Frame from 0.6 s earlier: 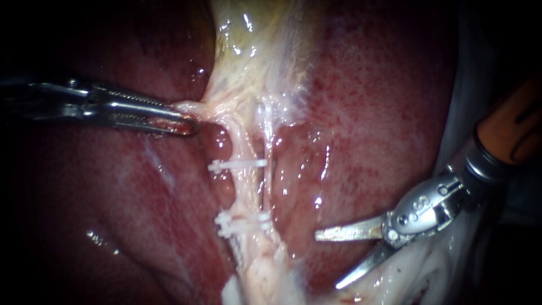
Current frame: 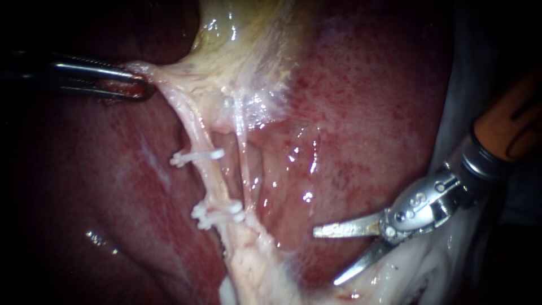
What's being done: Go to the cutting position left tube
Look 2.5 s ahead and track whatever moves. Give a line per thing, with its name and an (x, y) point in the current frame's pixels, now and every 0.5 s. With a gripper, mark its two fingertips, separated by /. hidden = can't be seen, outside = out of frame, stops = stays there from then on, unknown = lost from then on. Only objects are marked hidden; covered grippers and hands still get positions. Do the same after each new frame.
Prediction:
left gripper: (149, 83)/(147, 94) (153, 88)/(151, 99) (156, 91)/(153, 102) (158, 95)/(156, 105) stops
right gripper: (314, 231)/(335, 283) (263, 197)/(268, 243) (241, 189)/(240, 229) (218, 181)/(211, 215) (163, 178)/(168, 213) (153, 176)/(160, 213)

